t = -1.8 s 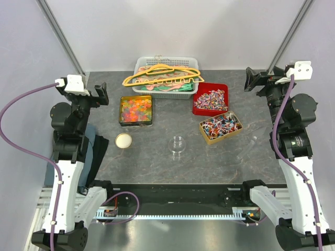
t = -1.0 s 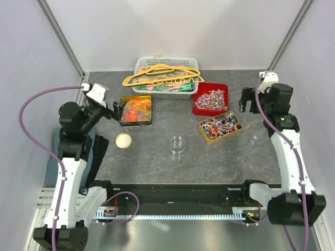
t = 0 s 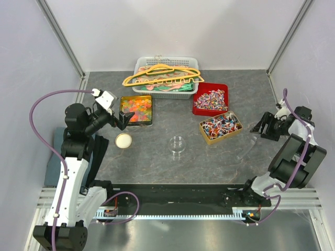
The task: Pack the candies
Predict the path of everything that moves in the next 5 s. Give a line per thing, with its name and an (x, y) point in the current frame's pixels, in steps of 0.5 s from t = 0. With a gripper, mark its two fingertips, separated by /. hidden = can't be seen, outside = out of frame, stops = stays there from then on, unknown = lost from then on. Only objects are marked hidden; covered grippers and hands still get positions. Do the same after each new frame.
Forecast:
clear plastic scoop: (246, 150) (246, 150) (246, 148) (249, 144) (256, 134) hidden hidden (188, 107) (183, 105) (179, 104) (176, 103)
robot's left gripper: (119, 99)/(134, 112) (119, 99)/(134, 112) (120, 101)/(135, 114) (121, 102)/(135, 115) (124, 103)/(137, 116) (132, 82)/(141, 94) (146, 92)/(150, 96) (155, 97)/(156, 98) (159, 99)/(160, 101) stops
robot's right gripper: (251, 131)/(261, 135) (250, 131)/(259, 135) (248, 130)/(256, 133) (252, 129)/(254, 129) (249, 117)/(249, 117) (204, 115)/(204, 115) (188, 117)/(188, 117) (178, 111)/(178, 111) (169, 106)/(169, 106) (163, 108)/(163, 108) (162, 107)/(162, 107)

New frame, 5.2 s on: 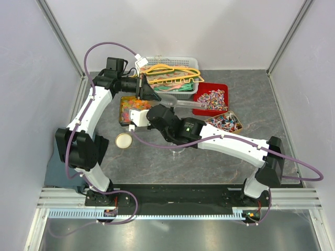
clear plastic scoop: (176, 102) (174, 104) (171, 105) (171, 107) (172, 108) (171, 110) (171, 111) (171, 111) (172, 110) (175, 109) (177, 109)
robot's left gripper: (161, 100)/(161, 100) (162, 101)/(162, 101) (161, 100)/(161, 100) (159, 102)/(159, 102) (158, 104)/(158, 104) (158, 106)/(158, 106) (158, 107)/(158, 107) (158, 107)/(158, 107) (158, 103)/(158, 110) (133, 94)/(141, 100) (113, 108)/(128, 112)
robot's right gripper: (162, 107)/(162, 107) (159, 114)/(161, 99) (165, 112)/(170, 90) (189, 103)/(196, 84) (188, 116)/(191, 97) (183, 121)/(185, 106) (178, 118)/(180, 107) (177, 115)/(178, 109) (176, 115)/(177, 110) (181, 113)/(182, 108) (183, 114)/(185, 108)

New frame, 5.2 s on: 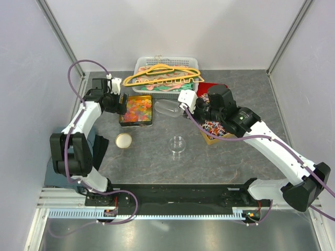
gold tin of colorful gummy candies: (136, 110) (136, 110) (136, 110) (135, 112) (137, 116) (144, 118) (146, 119) (146, 120) (146, 122) (146, 125) (146, 126)
robot's left gripper: (111, 108)/(126, 111) (114, 110)/(124, 112) (115, 112)/(122, 113) (121, 112)/(121, 112) (125, 115)/(125, 115) (135, 111)/(135, 111) (135, 107)/(135, 107) (139, 108)/(139, 108) (141, 111)/(141, 111) stops
robot's right gripper: (184, 115)/(185, 110) (184, 117)/(185, 112) (183, 117)/(185, 112) (180, 121)/(181, 116) (165, 114)/(166, 109) (166, 114)/(166, 109) (170, 111)/(169, 106) (173, 117)/(170, 113) (173, 123)/(170, 119) (173, 127)/(171, 122) (174, 128)/(173, 123)

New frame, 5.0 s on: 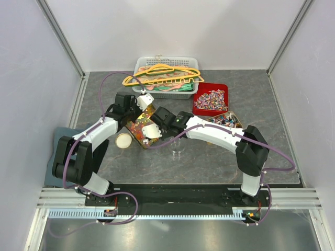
clear plastic scoop: hidden hidden hidden hidden hidden hidden hidden hidden (173, 136) (180, 137) (190, 140)
robot's left gripper: (140, 112)/(140, 112) (140, 112)/(140, 112) (140, 113)/(140, 113) (143, 114)/(143, 114) (144, 114)/(144, 114) (144, 114)/(144, 114) (140, 117)/(140, 117) (138, 118)/(138, 118) (137, 121)/(137, 121) (133, 121)/(133, 121) (133, 121)/(133, 121)
robot's right gripper: (174, 128)/(173, 123) (174, 128)/(173, 124) (174, 131)/(174, 126) (178, 131)/(178, 126) (180, 130)/(179, 125) (173, 134)/(172, 129) (164, 138)/(164, 134) (162, 138)/(162, 134) (169, 138)/(170, 134) (184, 141)/(184, 136) (200, 145)/(201, 140)

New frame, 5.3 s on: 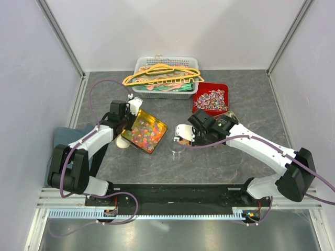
clear plastic scoop: (195, 141) hidden hidden hidden hidden hidden hidden (169, 133) (166, 136) hidden hidden
robot's left gripper: (132, 122)/(132, 122) (132, 121)/(132, 121) (131, 121)/(131, 121) (131, 121)/(131, 121) (133, 121)/(133, 121) (137, 120)/(137, 120) (138, 119)/(138, 119) (142, 120)/(142, 120) (142, 123)/(142, 123) (141, 123)/(141, 123) (139, 121)/(139, 121)
robot's right gripper: (205, 143)/(205, 138) (205, 141)/(204, 136) (203, 138)/(202, 133) (203, 137)/(202, 132) (194, 126)/(193, 121) (175, 120)/(173, 116) (175, 123)/(172, 120) (174, 129)/(170, 126) (172, 136)/(168, 133) (171, 134)/(169, 130) (177, 127)/(176, 122)

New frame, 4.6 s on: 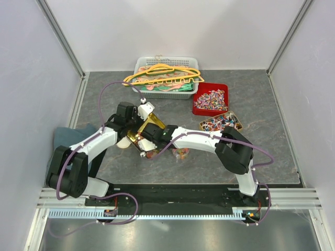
clear plastic scoop: hidden hidden hidden hidden hidden (204, 139) (204, 137) (203, 134) (203, 132) (203, 129) hidden
gold tin of colorful gummy candies: (147, 134) (147, 131) (143, 124) (137, 118) (134, 115) (131, 114) stops
robot's left gripper: (141, 123)/(141, 123) (139, 121)/(139, 121) (134, 114)/(134, 114) (126, 112)/(126, 112) (122, 109)/(122, 109) (119, 111)/(119, 111) (118, 111)/(118, 111) (118, 111)/(118, 111) (118, 111)/(118, 111) (119, 111)/(119, 111) (117, 110)/(125, 110)
robot's right gripper: (171, 134)/(169, 130) (178, 126)/(177, 122) (181, 122)/(181, 117) (201, 131)/(201, 126) (208, 136)/(207, 131) (211, 137)/(209, 133) (210, 134)/(207, 130) (208, 131)/(206, 127) (207, 131)/(205, 127) (205, 129)/(203, 125) (205, 126)/(205, 121)

